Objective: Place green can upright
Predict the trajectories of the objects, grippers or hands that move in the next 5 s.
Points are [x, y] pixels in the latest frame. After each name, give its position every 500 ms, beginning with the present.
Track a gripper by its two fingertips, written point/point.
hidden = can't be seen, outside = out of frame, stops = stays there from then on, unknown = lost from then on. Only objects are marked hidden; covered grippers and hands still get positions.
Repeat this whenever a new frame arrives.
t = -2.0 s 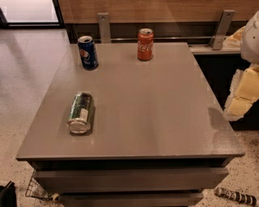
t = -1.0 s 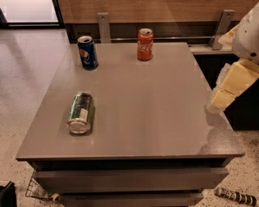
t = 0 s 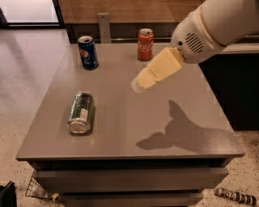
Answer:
robot gripper: [136, 87]/[168, 45] [115, 83]/[158, 48] [112, 81]/[157, 51] [107, 81]/[156, 56] [95, 84]/[151, 68] [84, 88]/[146, 76] [75, 94]/[140, 79] [60, 100]/[127, 84] [58, 101]/[125, 86] [56, 101]/[123, 88] [54, 103]/[122, 92]

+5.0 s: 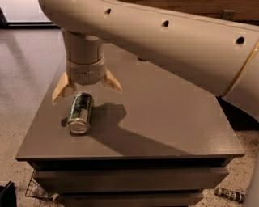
green can: [81, 113] [81, 113] [81, 113] [86, 113] [91, 112] [91, 112] [89, 111] [94, 96] [101, 80] [104, 69] [115, 60]
robot gripper: [54, 103]/[122, 92] [53, 106]/[119, 96] [53, 109]/[117, 102] [65, 111]/[111, 106] [78, 113]/[105, 111] [77, 113]/[104, 110] [75, 112]/[103, 109] [80, 95]/[107, 91] [86, 78]/[112, 73] [91, 64]/[113, 59] [104, 51]/[120, 47]

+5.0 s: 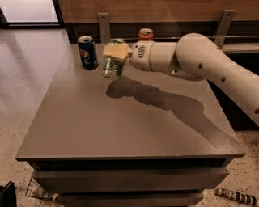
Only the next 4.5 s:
green can: [115, 60] [119, 64] [115, 66] [101, 71] [86, 74] [79, 79] [79, 86] [82, 92] stops
robot gripper: [104, 51]/[120, 47] [108, 57]/[120, 51] [103, 64]/[116, 54] [87, 72]/[102, 56] [72, 78]/[89, 59] [64, 83]/[80, 64] [64, 88]/[80, 71] [67, 94]/[84, 78] [68, 96]/[84, 80] [69, 97]/[85, 81]

